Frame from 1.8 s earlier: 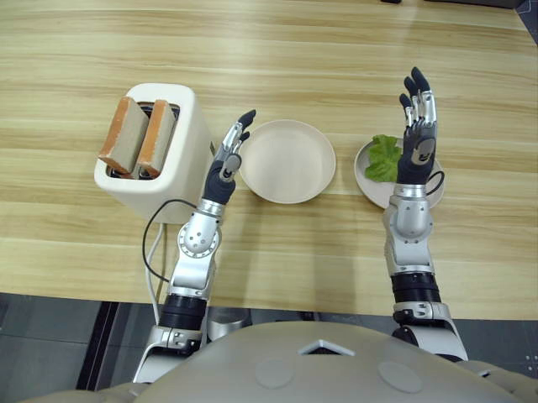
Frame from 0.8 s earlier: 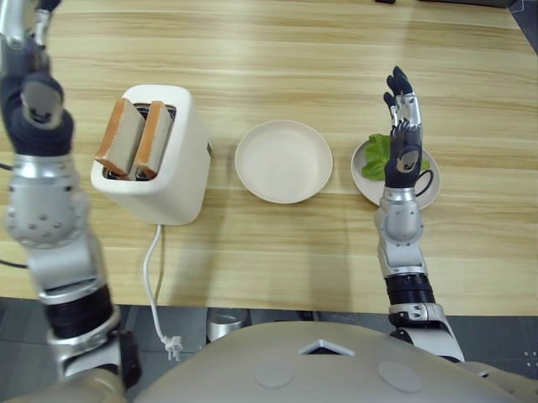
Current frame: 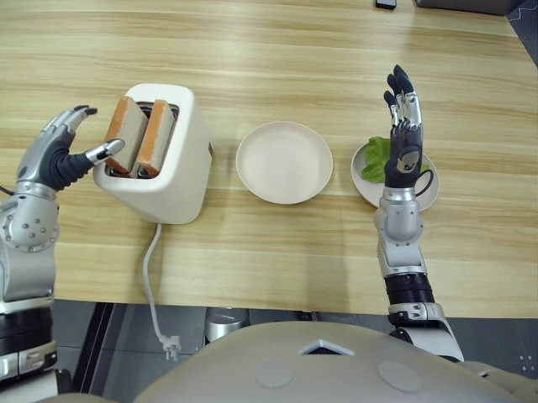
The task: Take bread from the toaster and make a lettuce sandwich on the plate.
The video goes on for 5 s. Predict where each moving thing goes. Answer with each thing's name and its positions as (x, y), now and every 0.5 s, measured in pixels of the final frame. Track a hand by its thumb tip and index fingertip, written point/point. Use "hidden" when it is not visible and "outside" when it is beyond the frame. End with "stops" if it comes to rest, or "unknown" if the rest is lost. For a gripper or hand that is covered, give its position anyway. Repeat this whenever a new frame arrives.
white bread slice: (129, 141) (183, 144) (237, 148) (291, 151) (297, 160) stops
green lettuce leaf: (393, 162) (393, 162) (393, 162) (393, 162) (393, 162) (399, 164) (401, 165) (401, 165) (402, 165) (364, 158) (327, 151)
glossy shallow dish: (398, 175) (398, 175) (398, 175) (398, 175) (398, 175) (404, 177) (407, 176) (408, 173) (410, 170) (412, 167) (414, 165)
left robot hand: (122, 143)/(89, 107) (176, 132)/(155, 106) (231, 122)/(220, 106) (285, 112)/(286, 106) (293, 126)/(291, 122) (294, 129)/(290, 125) (278, 118)/(269, 90) (260, 103)/(242, 46) (241, 88)/(215, 3) (216, 88)/(191, 3) (191, 87)/(166, 3)
right robot hand: (412, 154)/(398, 66) (413, 151)/(398, 63) (414, 148)/(398, 59) (414, 144)/(398, 55) (457, 122)/(442, 45) (450, 127)/(466, 34) (429, 145)/(448, 67) (408, 165)/(420, 113) (387, 185)/(392, 158) (356, 176)/(358, 153) (325, 167)/(325, 149)

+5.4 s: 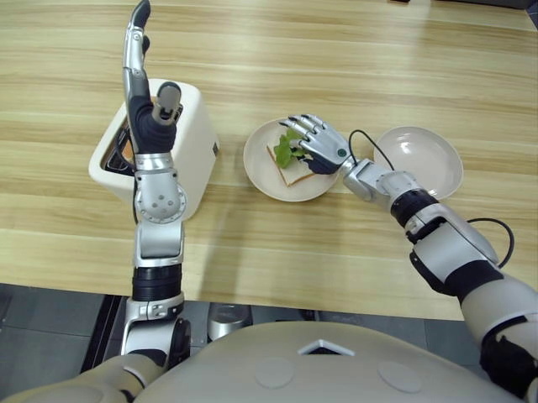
white bread slice: (153, 140) (153, 140) (153, 140) (153, 140) (151, 138) (156, 139) (156, 139) (156, 139) (164, 136) (204, 120) (245, 103)
left robot hand: (171, 86)/(146, 3) (133, 73)/(97, 0) (132, 95)/(100, 47) (147, 124)/(124, 102) (136, 120)/(126, 114) (128, 97)/(122, 90) (129, 84)/(120, 69) (150, 114)/(130, 87) (173, 134)/(146, 98) (204, 110)/(184, 83) (235, 87)/(222, 68)
right robot hand: (301, 160)/(298, 145) (294, 179)/(288, 149) (304, 170)/(301, 116) (318, 159)/(320, 89) (319, 156)/(324, 85) (319, 156)/(324, 86) (318, 156)/(323, 87) (317, 157)/(322, 88) (319, 155)/(325, 86) (329, 147)/(338, 77) (340, 139)/(352, 67)

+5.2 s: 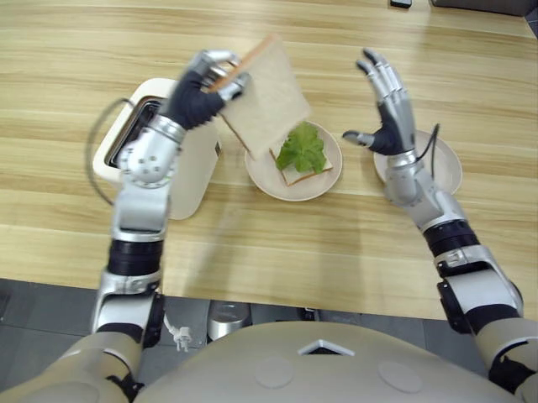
white bread slice: (301, 157) (301, 157) (302, 157) (309, 160) (309, 160) (309, 160) (309, 160) (304, 159) (301, 147) (301, 130) (302, 112)
white bread slice: (261, 97) (310, 139) (314, 139) (314, 153) (311, 153) (308, 154) (308, 154) (303, 153) (300, 141) (301, 124) (301, 106)
green lettuce leaf: (301, 149) (301, 149) (302, 149) (307, 149) (307, 149) (307, 149) (307, 149) (302, 149) (299, 139) (300, 123) (301, 106)
round beige plate: (292, 160) (293, 160) (297, 160) (303, 161) (303, 161) (303, 161) (303, 161) (297, 160) (294, 148) (295, 130) (296, 111)
left robot hand: (248, 77)/(237, 62) (304, 119)/(299, 106) (312, 121)/(306, 108) (310, 135)/(303, 122) (308, 134)/(302, 122) (319, 92)/(314, 25) (290, 207)/(297, 184) (278, 238)/(287, 232) (268, 214)/(271, 191) (251, 190)/(248, 142) (234, 167)/(225, 93)
right robot hand: (344, 135)/(357, 63) (383, 130)/(400, 64) (360, 159)/(367, 99) (334, 192)/(324, 138) (324, 204)/(310, 163) (321, 206)/(309, 167) (320, 222)/(308, 205) (308, 230)/(298, 221) (318, 223)/(310, 190) (348, 211)/(342, 138) (378, 199)/(375, 86)

